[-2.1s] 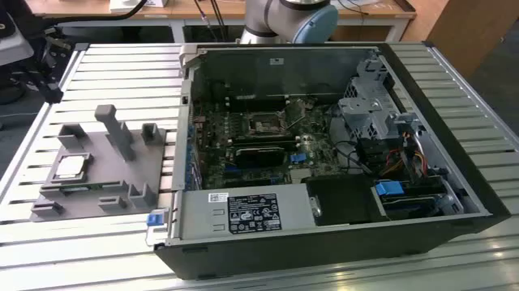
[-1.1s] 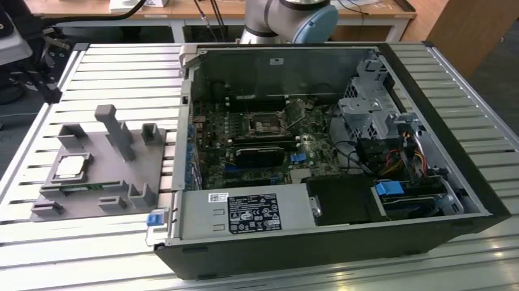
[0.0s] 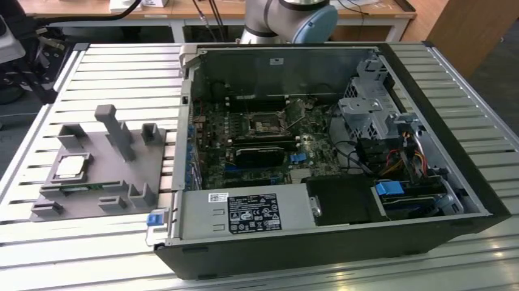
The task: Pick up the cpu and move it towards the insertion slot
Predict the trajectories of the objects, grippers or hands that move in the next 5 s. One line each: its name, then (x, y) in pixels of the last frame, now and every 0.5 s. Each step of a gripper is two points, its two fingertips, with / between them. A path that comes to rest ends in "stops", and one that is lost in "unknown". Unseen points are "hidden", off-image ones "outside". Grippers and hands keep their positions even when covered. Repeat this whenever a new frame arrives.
gripper: (49, 98)/(49, 98) (46, 98)/(46, 98) (44, 98)/(43, 98) (41, 99)/(41, 99) (38, 99)/(37, 99) (32, 99)/(32, 99) (31, 100)/(30, 100) (30, 101)/(29, 101) (24, 102)/(24, 102) stops

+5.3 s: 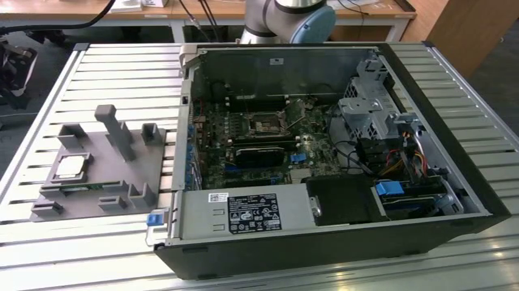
gripper: (22, 104)/(21, 104) (18, 105)/(18, 105) (14, 105)/(14, 105) (13, 106)/(13, 106) (17, 109)/(14, 109) (28, 111)/(8, 112) (36, 112)/(2, 114) (41, 113)/outside (42, 114)/(1, 116) stops

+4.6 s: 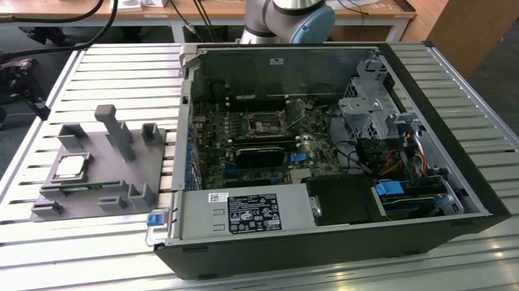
gripper: (43, 116)/(2, 118) (44, 116)/(3, 119) (44, 117)/(4, 119) (45, 118)/(5, 120) (46, 119)/(6, 121) (47, 120)/(7, 122) (47, 121)/(7, 123) (48, 122)/(8, 124) (49, 122)/(9, 125) stops

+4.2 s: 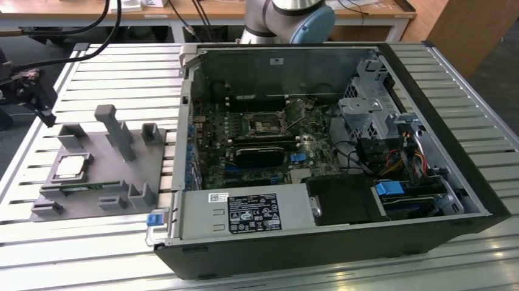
gripper: (49, 123)/(9, 125) (50, 123)/(10, 126) (52, 126)/(13, 128) (56, 129)/(18, 131) (59, 131)/(21, 134) (60, 133)/(22, 136) (61, 135)/(24, 138) (63, 137)/(26, 139) (65, 139)/(29, 142) (68, 141)/(31, 144) (70, 144)/(34, 147)

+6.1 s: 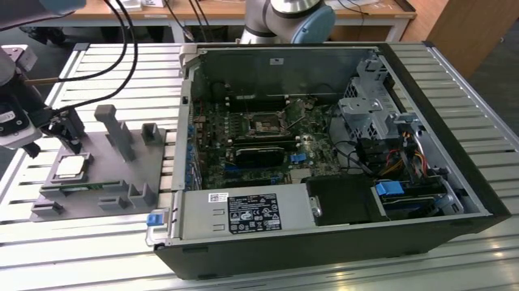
gripper: (76, 150)/(38, 153) (77, 153)/(39, 156) (79, 155)/(41, 158) (80, 157)/(43, 160) (82, 159)/(45, 162) (83, 161)/(47, 163) (86, 162)/(50, 165) (87, 163)/(51, 166) (88, 164)/(52, 167) stops

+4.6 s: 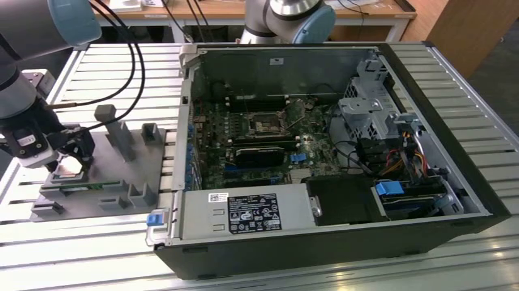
silver square CPU: (71, 166) (71, 166) (71, 166) (71, 166) (69, 164) (67, 163) (66, 161) (65, 160) stops

